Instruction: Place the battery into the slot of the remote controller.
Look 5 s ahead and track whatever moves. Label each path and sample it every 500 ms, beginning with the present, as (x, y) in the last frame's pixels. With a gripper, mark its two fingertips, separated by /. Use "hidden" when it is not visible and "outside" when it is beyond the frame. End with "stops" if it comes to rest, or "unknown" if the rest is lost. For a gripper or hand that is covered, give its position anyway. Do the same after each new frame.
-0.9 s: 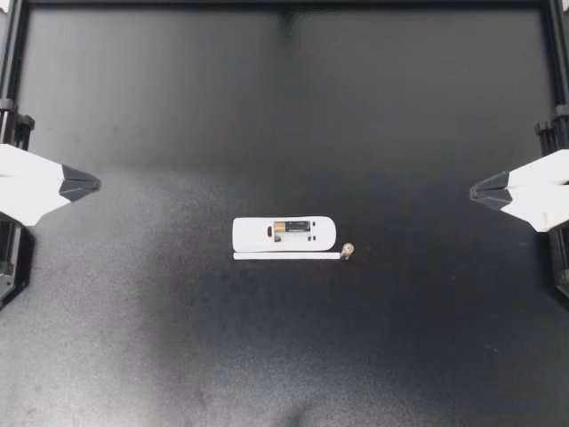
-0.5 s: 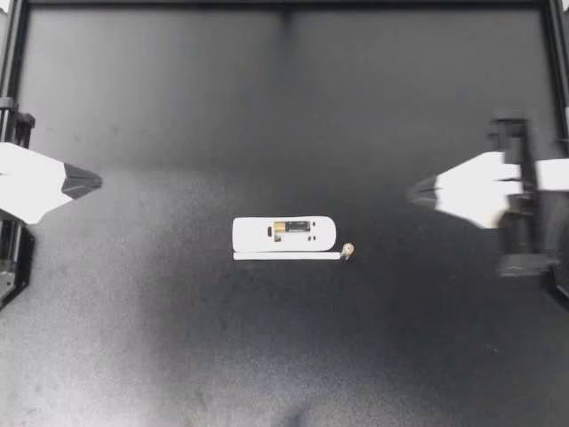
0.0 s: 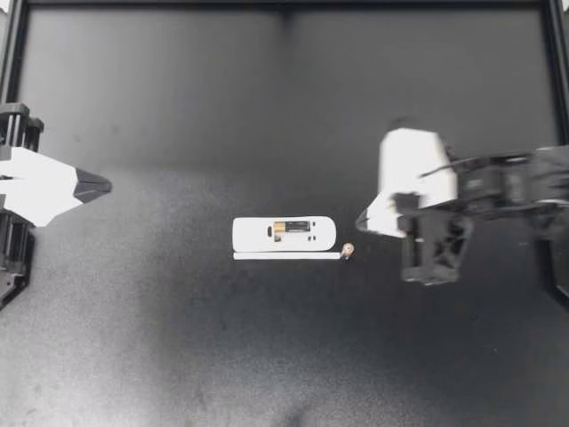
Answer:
black and copper battery: (347, 252) (347, 252) (347, 252) (347, 252) (347, 252) (327, 243) (317, 223) (310, 228) (304, 231) (302, 230) (296, 233)
left gripper: (111, 184)/(111, 189) (113, 186)/(113, 192) (115, 188)/(115, 194) (116, 189)/(116, 195) (116, 189)/(116, 195) (170, 204)/(170, 209) (231, 217)/(231, 222) (243, 222)/(243, 227) (252, 227)/(252, 231) stops
right gripper: (357, 222)/(357, 227) (350, 228)/(352, 241) (344, 234)/(347, 255) (341, 241)/(344, 262) (341, 247)/(344, 258) (328, 232)/(331, 244) (320, 214)/(321, 227) (312, 219)/(314, 233) (305, 223)/(307, 237) (302, 222)/(305, 237) (297, 223)/(300, 239)

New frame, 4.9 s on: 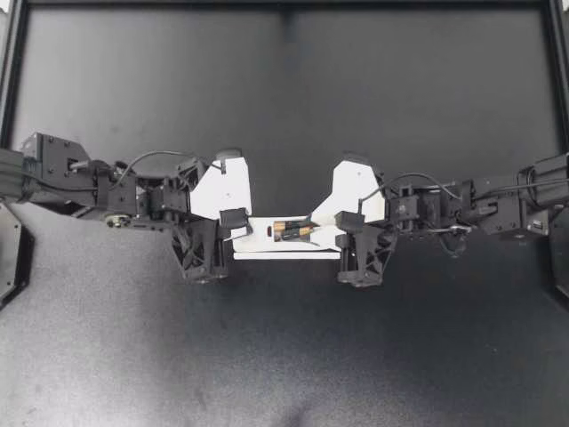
left gripper: (252, 227)/(252, 231) (252, 227)/(252, 231) (252, 227)/(252, 231) (252, 227)/(252, 231) (254, 227)/(254, 231) (255, 227)/(255, 231) (255, 227)/(255, 231) (270, 229)/(270, 234) (289, 232)/(289, 236) (297, 234)/(297, 238) (295, 222)/(294, 226)
right gripper: (298, 223)/(300, 238) (296, 224)/(298, 239) (308, 210)/(307, 226) (320, 218)/(320, 226) (317, 222)/(317, 227) (310, 225)/(310, 231) (308, 230)/(309, 236) (321, 225)/(322, 230) (337, 216)/(339, 221) (343, 213)/(345, 218) (329, 207)/(331, 212)

